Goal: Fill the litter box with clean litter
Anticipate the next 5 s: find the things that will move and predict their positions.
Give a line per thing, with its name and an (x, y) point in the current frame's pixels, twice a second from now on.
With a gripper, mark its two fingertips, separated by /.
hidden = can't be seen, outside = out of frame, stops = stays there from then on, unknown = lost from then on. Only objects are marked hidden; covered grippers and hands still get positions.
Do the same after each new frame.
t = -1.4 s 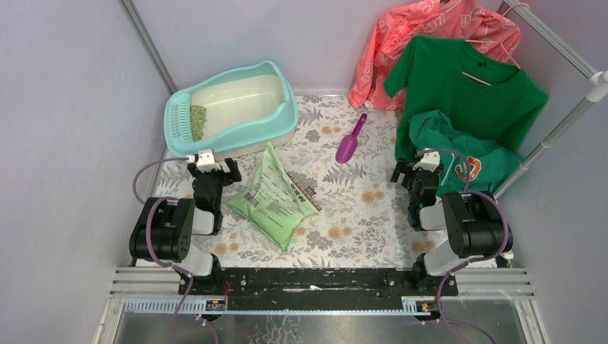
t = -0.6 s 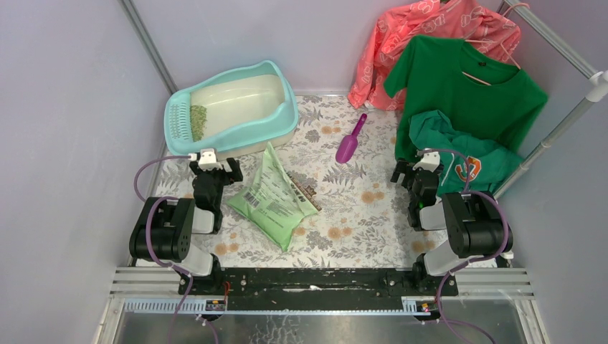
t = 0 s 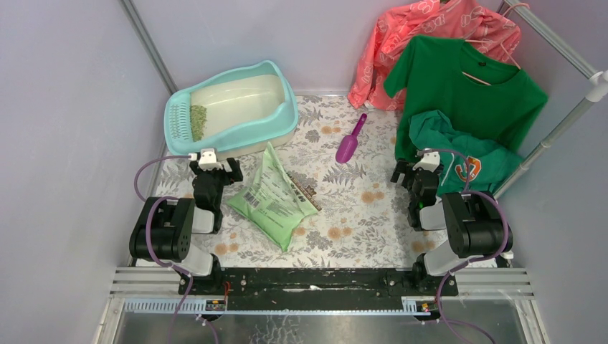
green litter bag: (273, 201) (273, 201) (273, 201) (273, 201) (273, 201) (273, 201) (274, 203) (278, 205) (312, 185) (290, 177) (303, 193)
long tan bag clip: (305, 192) (305, 192) (305, 192) (305, 192) (305, 192) (305, 192) (307, 196) (311, 200) (329, 201) (309, 194) (327, 208)
robot's left gripper: (212, 161)/(235, 158) (208, 140)/(234, 138) (224, 123)/(244, 127) (273, 168)/(292, 171) (257, 159)/(283, 157) (237, 173)/(258, 160) (244, 189)/(263, 177) (242, 190)/(261, 177) (242, 192)/(261, 178) (240, 164)/(260, 151) (257, 193)/(276, 182)
robot's right gripper: (399, 165)/(424, 169) (414, 132)/(444, 135) (375, 160)/(390, 156) (359, 170)/(374, 171) (336, 166)/(359, 164) (307, 163)/(320, 162) (279, 184)/(288, 181) (285, 192)/(285, 192) (310, 179)/(311, 179) (290, 170)/(291, 170) (300, 196)/(318, 194)

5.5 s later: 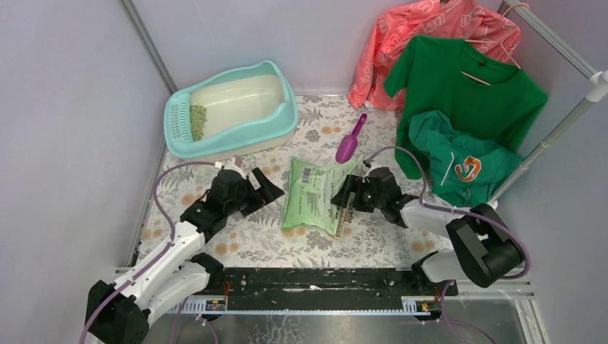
purple scoop: (351, 141) (351, 141) (351, 141) (351, 141) (351, 141) (349, 142) (329, 156) (295, 181) (264, 218) (260, 218) (258, 218)
robot's left gripper: (265, 202)/(283, 192) (271, 204)/(290, 194) (280, 202)/(299, 194) (277, 199)/(297, 192) (274, 198)/(296, 192) (274, 197)/(295, 192) (251, 183)/(274, 176) (221, 185)/(244, 174) (216, 193)/(239, 181) stops
robot's right gripper: (332, 200)/(350, 204) (342, 199)/(361, 203) (348, 176)/(367, 181) (350, 128)/(370, 136) (343, 131)/(363, 138) (345, 138)/(352, 139) (346, 104)/(351, 104) (282, 184)/(286, 181) (250, 210)/(255, 207) (256, 210)/(276, 192) (297, 209)/(307, 184)

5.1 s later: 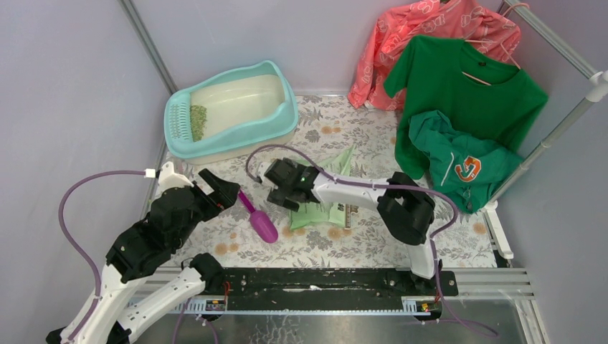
green litter bag: (321, 194) (338, 197) (361, 201) (360, 200) (359, 200) (355, 197) (342, 191) (337, 189) (333, 188) (332, 180) (329, 172)
long tan bag clip: (351, 207) (361, 214) (367, 229) (367, 229) (367, 229) (343, 222) (309, 199) (303, 197) (302, 197) (304, 172) (303, 148)
robot's left gripper: (216, 197)/(238, 185) (220, 196)/(244, 185) (234, 199)/(257, 189) (234, 200)/(257, 190) (234, 201)/(257, 190) (234, 203)/(257, 192) (234, 203)/(257, 192) (248, 205)/(270, 194) (261, 205)/(281, 193) stops
robot's right gripper: (294, 199)/(304, 175) (322, 175)/(338, 163) (345, 173)/(348, 174) (317, 165)/(340, 159) (330, 211)/(351, 195) (330, 193)/(330, 193) (318, 167)/(320, 168) (323, 150)/(346, 154) (330, 210)/(352, 201) (337, 217)/(341, 215) (319, 178)/(319, 178)

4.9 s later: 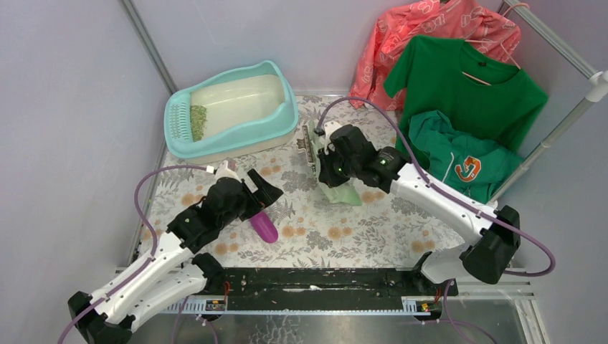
green litter bag: (332, 170) (323, 180) (323, 185) (323, 185) (323, 185) (324, 185) (324, 185) (325, 183) (326, 181) (329, 173) (335, 168)
long tan bag clip: (307, 144) (296, 167) (296, 179) (296, 179) (296, 180) (298, 180) (299, 179) (298, 175) (291, 169) (272, 159) (273, 175)
robot's left gripper: (263, 203)/(282, 192) (278, 192)/(295, 178) (277, 197)/(291, 180) (281, 185)/(291, 170) (282, 177)/(283, 174) (282, 184)/(287, 169) (289, 179)/(293, 167) (290, 172)/(292, 164) (292, 168)/(292, 168) (266, 157)/(267, 157) (266, 174)/(268, 172)
robot's right gripper: (320, 179)/(320, 179) (324, 202)/(324, 202) (324, 202)/(324, 202) (325, 202)/(325, 202) (327, 202)/(327, 202) (331, 199)/(331, 199) (330, 199)/(330, 199) (334, 196)/(334, 196) (336, 196)/(336, 196) (349, 188)/(349, 188) (358, 178)/(358, 178)

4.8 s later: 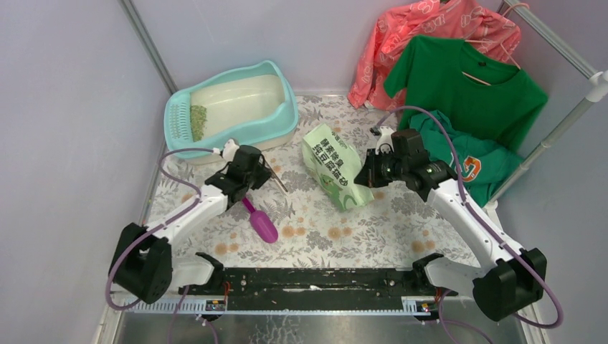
green litter bag: (335, 168) (333, 166) (334, 166) (315, 166) (320, 164) (328, 173) (334, 182) (337, 190) (340, 198) stops
robot's left gripper: (268, 172)/(269, 171) (258, 171)/(267, 162) (256, 160)/(266, 150) (248, 160)/(260, 149) (247, 161)/(259, 150) (261, 171)/(274, 162) (283, 166)/(296, 157) (302, 184)/(314, 173) (306, 187)/(318, 175) (314, 191)/(327, 180) (320, 199)/(334, 189)
robot's right gripper: (356, 180)/(356, 180) (351, 179)/(351, 179) (355, 174)/(355, 174) (340, 153)/(340, 153) (344, 152)/(344, 152) (366, 175)/(366, 175) (364, 184)/(364, 184) (352, 192)/(352, 192) (361, 196)/(361, 196) (356, 198)/(356, 198) (363, 196)/(363, 196)

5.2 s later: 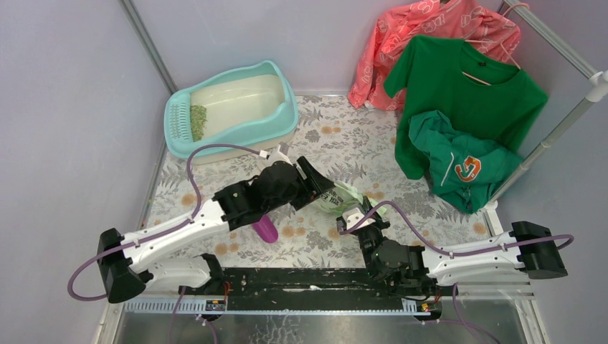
robot's left gripper: (319, 195)/(334, 185) (317, 189)/(331, 179) (320, 190)/(334, 179) (324, 189)/(337, 178) (326, 189)/(336, 182) (327, 192)/(338, 184) (330, 191)/(341, 183) (330, 188)/(341, 180) (329, 185)/(340, 177) (324, 179)/(336, 171) (315, 180)/(326, 172)

